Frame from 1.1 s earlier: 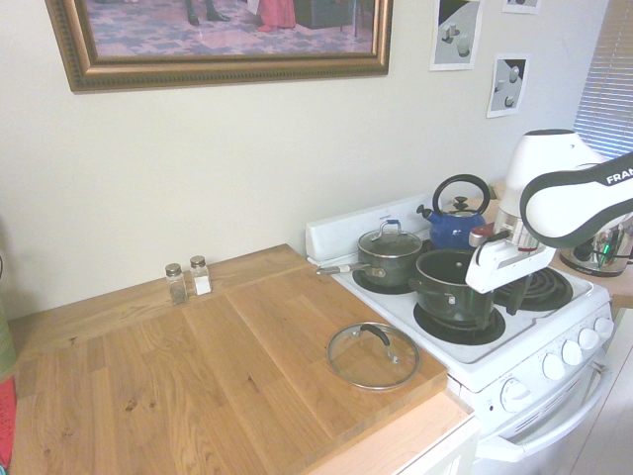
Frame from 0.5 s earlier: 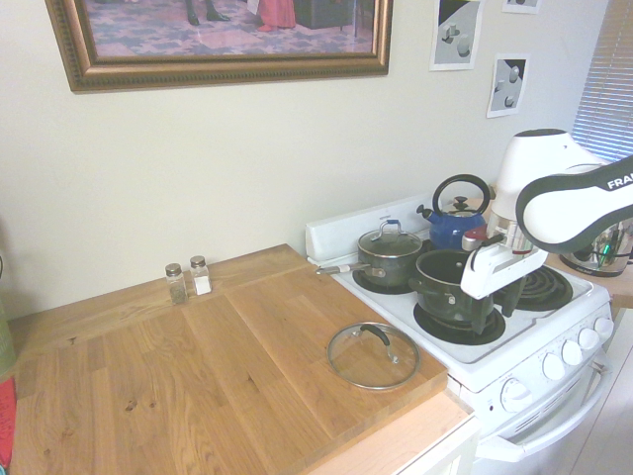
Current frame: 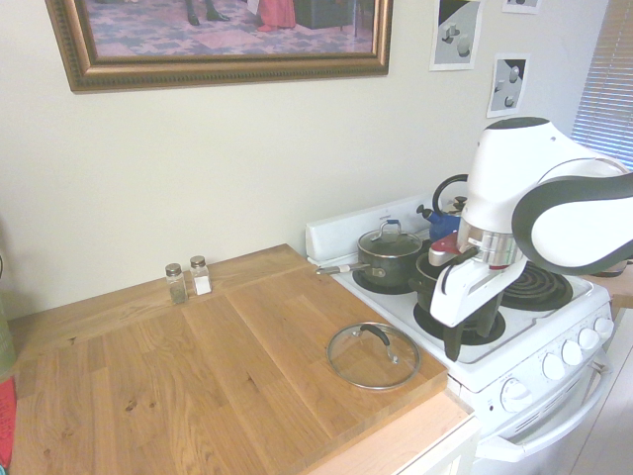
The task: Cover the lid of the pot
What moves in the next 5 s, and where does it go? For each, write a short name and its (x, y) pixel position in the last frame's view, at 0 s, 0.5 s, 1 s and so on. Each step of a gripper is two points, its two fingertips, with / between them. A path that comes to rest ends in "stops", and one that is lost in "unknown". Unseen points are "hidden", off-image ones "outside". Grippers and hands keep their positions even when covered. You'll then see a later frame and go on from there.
glass pot lid with black handle: (373, 355) (373, 355) (373, 355) (373, 355) (373, 355) (371, 356) (371, 351) (381, 312) (425, 239) (463, 232) (467, 262)
robot gripper: (453, 361)/(484, 337) (390, 366)/(422, 342) (359, 357)/(393, 334) (356, 352)/(388, 331) (363, 352)/(386, 336) (370, 352)/(380, 342) (373, 342)/(380, 336) (384, 301)/(393, 296) (427, 226)/(438, 224) (465, 220)/(473, 219) (468, 251)/(476, 249)

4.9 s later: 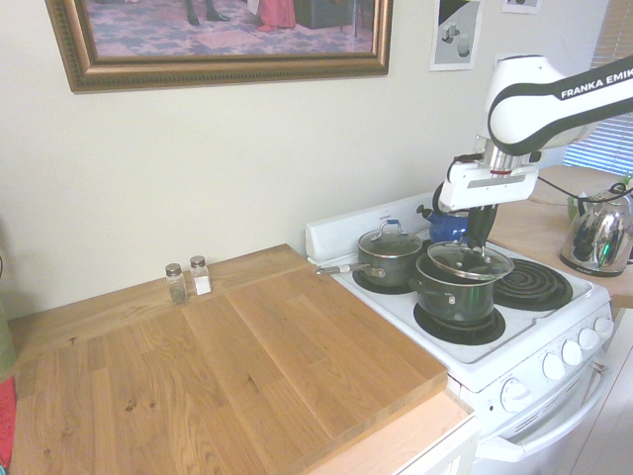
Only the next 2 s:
robot gripper: (471, 249)/(480, 247) (459, 255)/(468, 253) stops

